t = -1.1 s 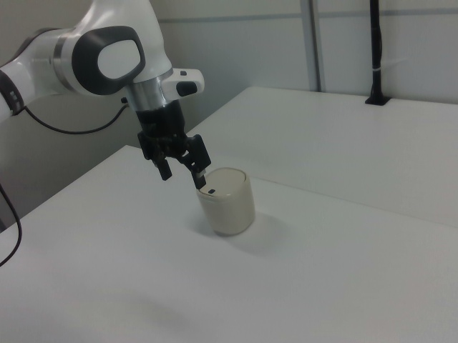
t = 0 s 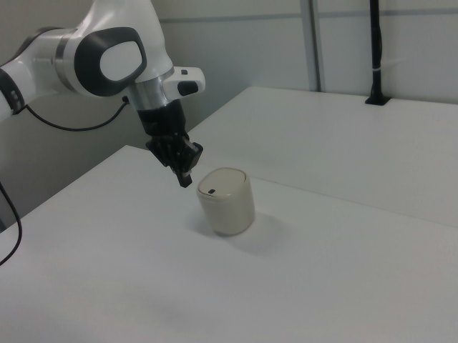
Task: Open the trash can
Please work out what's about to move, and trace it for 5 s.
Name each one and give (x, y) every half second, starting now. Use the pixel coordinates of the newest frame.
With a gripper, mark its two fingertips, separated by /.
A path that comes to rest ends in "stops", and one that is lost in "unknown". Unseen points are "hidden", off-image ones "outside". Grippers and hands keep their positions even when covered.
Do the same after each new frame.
cream trash can lid: (223, 182) (223, 182) (223, 182) (223, 182) (223, 182) (223, 182) (223, 179) (225, 168) (227, 157) stops
gripper: (189, 185)/(186, 185) (203, 182)/(203, 182) (211, 181)/(211, 181) (217, 182)/(217, 182) (214, 187)/(213, 187) (214, 190)/(214, 190) (214, 183)/(213, 183) (200, 157)/(199, 157) (182, 162)/(182, 162) (189, 174)/(189, 174) (187, 177)/(187, 177)

